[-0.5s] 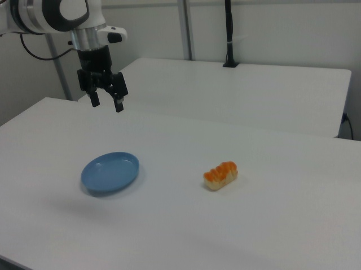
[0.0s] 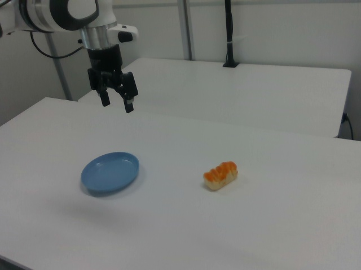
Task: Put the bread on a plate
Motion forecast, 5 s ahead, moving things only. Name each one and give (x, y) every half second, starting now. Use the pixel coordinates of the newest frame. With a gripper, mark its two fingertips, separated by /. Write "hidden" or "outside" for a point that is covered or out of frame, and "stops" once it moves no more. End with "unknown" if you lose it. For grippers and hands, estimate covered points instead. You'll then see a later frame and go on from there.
orange-topped bread roll: (221, 175) (221, 175) (221, 175) (221, 175) (221, 175) (221, 175) (221, 175) (199, 150) (177, 125) (155, 105) (135, 119)
gripper: (129, 111)/(108, 106) (129, 111)/(108, 106) (149, 108)/(128, 102) (203, 140)/(183, 131) (228, 174)/(212, 161) (229, 180)/(213, 168) (227, 179)/(216, 172) (229, 156)/(225, 154) (200, 118)/(197, 116) (153, 104)/(149, 102) (125, 105)/(120, 104)

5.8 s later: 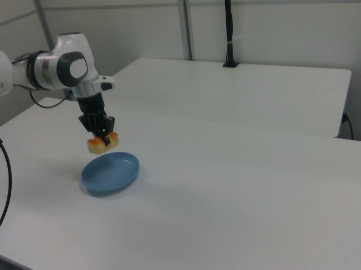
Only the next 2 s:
orange-topped bread roll: (103, 143) (104, 156) (106, 169) stops
gripper: (106, 144)/(100, 143) (111, 167)/(104, 166) (116, 159)/(98, 156) (118, 122)/(100, 117) (131, 114)/(110, 108)

